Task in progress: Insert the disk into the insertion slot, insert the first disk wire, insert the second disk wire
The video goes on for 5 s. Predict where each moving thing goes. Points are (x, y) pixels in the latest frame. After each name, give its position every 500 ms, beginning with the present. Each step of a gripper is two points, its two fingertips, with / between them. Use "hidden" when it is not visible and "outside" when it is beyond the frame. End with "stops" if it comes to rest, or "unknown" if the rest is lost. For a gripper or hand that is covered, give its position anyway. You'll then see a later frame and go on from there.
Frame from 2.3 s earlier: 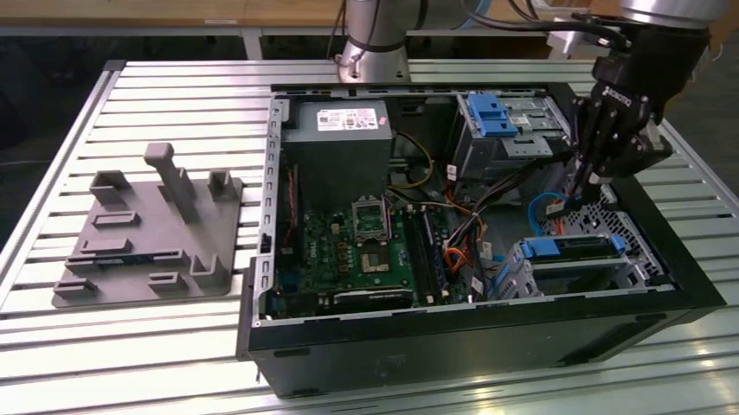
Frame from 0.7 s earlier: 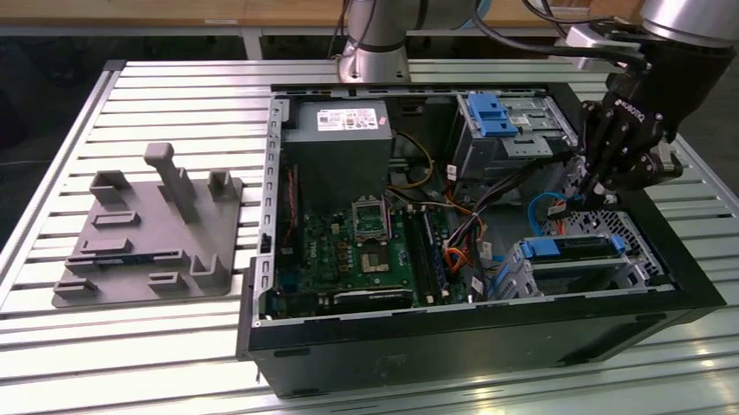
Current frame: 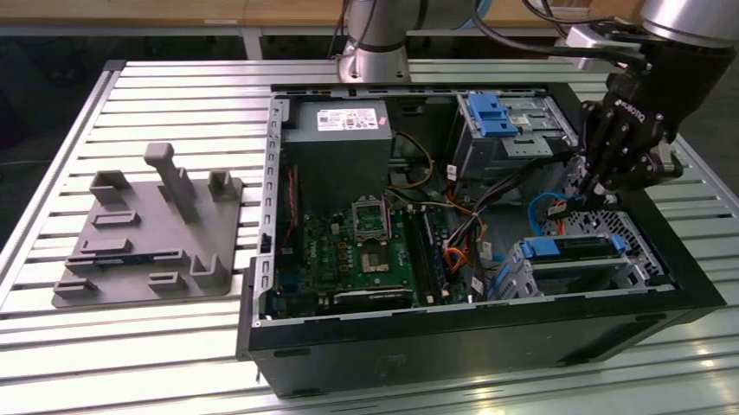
gripper: (583, 206)/(585, 209) (581, 204)/(584, 208) (581, 205)/(584, 209) (582, 205)/(584, 209) (583, 207)/(586, 211) (586, 208)/(588, 213) (588, 208)/(591, 213) (591, 212)/(594, 216) (592, 214)/(595, 218) (595, 219)/(598, 223) (597, 221)/(600, 226)

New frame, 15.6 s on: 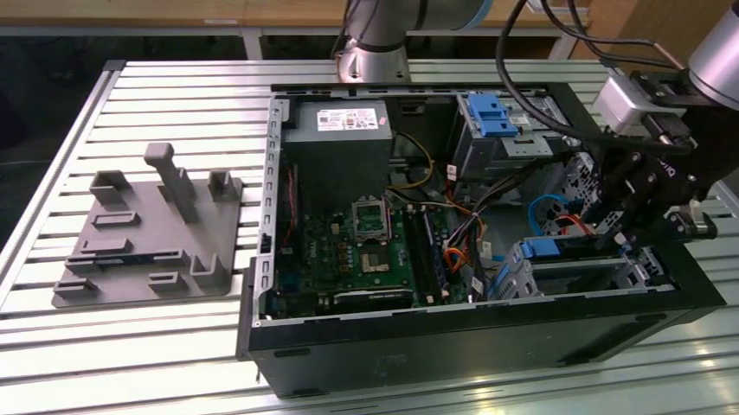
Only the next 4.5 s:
gripper: (591, 230)/(602, 250) (594, 218)/(608, 243) (602, 204)/(617, 229) (603, 201)/(618, 226) (603, 200)/(618, 226) (603, 200)/(618, 225) (599, 193)/(614, 217) (594, 187)/(609, 210) (600, 195)/(616, 218) (604, 196)/(621, 218)

